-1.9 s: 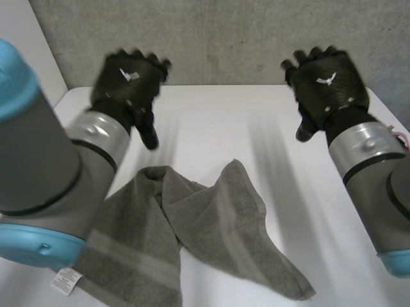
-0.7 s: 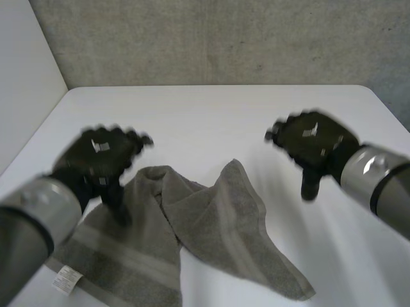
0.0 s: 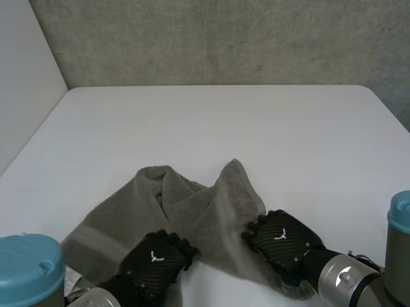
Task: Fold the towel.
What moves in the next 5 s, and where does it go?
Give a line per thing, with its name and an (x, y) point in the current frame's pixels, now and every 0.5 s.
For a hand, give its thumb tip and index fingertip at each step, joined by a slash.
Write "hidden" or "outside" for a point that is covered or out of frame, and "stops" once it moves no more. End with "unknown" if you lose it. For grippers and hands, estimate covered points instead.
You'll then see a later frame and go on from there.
gray towel: (176, 235) (184, 226) (181, 228) (174, 232) (180, 224) (193, 212) (188, 191) (191, 191) stops
left robot hand: (157, 306)/(197, 254) (137, 234)/(159, 198) (112, 218)/(123, 181) (121, 250)/(142, 191) (145, 254)/(174, 193) (150, 234)/(172, 193) (116, 175)/(125, 151) (97, 190)/(103, 171) (105, 193)/(121, 157) (116, 195)/(134, 158) (120, 188)/(130, 157)
right robot hand: (288, 285)/(244, 237) (281, 287)/(238, 235) (273, 288)/(234, 239) (272, 279)/(239, 236) (283, 252)/(257, 216) (299, 217)/(282, 189) (325, 160)/(315, 139) (316, 167)/(306, 149) (332, 177)/(307, 139) (339, 187)/(311, 143) (334, 176)/(314, 144)

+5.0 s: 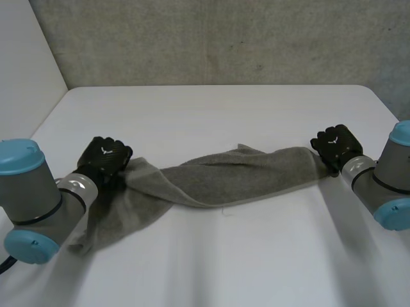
gray towel: (191, 188) (191, 189) (191, 189) (196, 190) (201, 153) (202, 139) (200, 181) (197, 197) (194, 175) (192, 158) (194, 164)
left robot hand: (120, 187)/(129, 157) (106, 183)/(120, 151) (116, 193)/(131, 150) (137, 193)/(153, 163) (131, 146)/(146, 125) (107, 132)/(122, 109) (126, 185)/(142, 154) (133, 208)/(147, 176) (121, 189)/(127, 162) (111, 177)/(115, 147) (106, 192)/(123, 137)
right robot hand: (333, 174)/(314, 144) (329, 175)/(315, 146) (329, 175)/(315, 146) (329, 175)/(314, 148) (342, 132)/(329, 107) (356, 100)/(338, 77) (329, 142)/(310, 120) (309, 166)/(289, 144) (298, 162)/(280, 138) (293, 167)/(275, 140) (303, 197)/(284, 164)

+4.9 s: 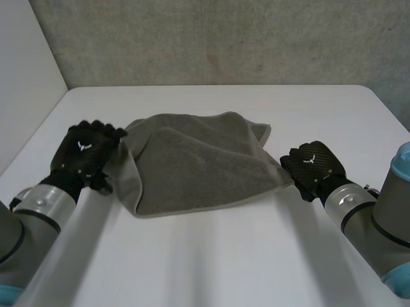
gray towel: (194, 164) (193, 164) (192, 164) (195, 155) (204, 154) (203, 66) (208, 125) (216, 161) (221, 169) (220, 164) (220, 162)
left robot hand: (108, 191)/(125, 134) (97, 194)/(116, 149) (90, 191)/(107, 160) (68, 147)/(77, 125) (67, 103)/(76, 82) (84, 59)/(89, 39) (102, 134)/(109, 113) (106, 158)/(113, 137) (110, 156)/(117, 135) (121, 151)/(128, 121) (127, 154)/(133, 107)
right robot hand: (304, 196)/(284, 163) (302, 200)/(283, 168) (303, 198)/(284, 167) (336, 141)/(317, 113) (352, 70)/(337, 47) (335, 42)/(326, 20) (341, 135)/(327, 109) (352, 150)/(335, 127) (345, 140)/(331, 121) (328, 136)/(317, 109) (331, 135)/(318, 95)

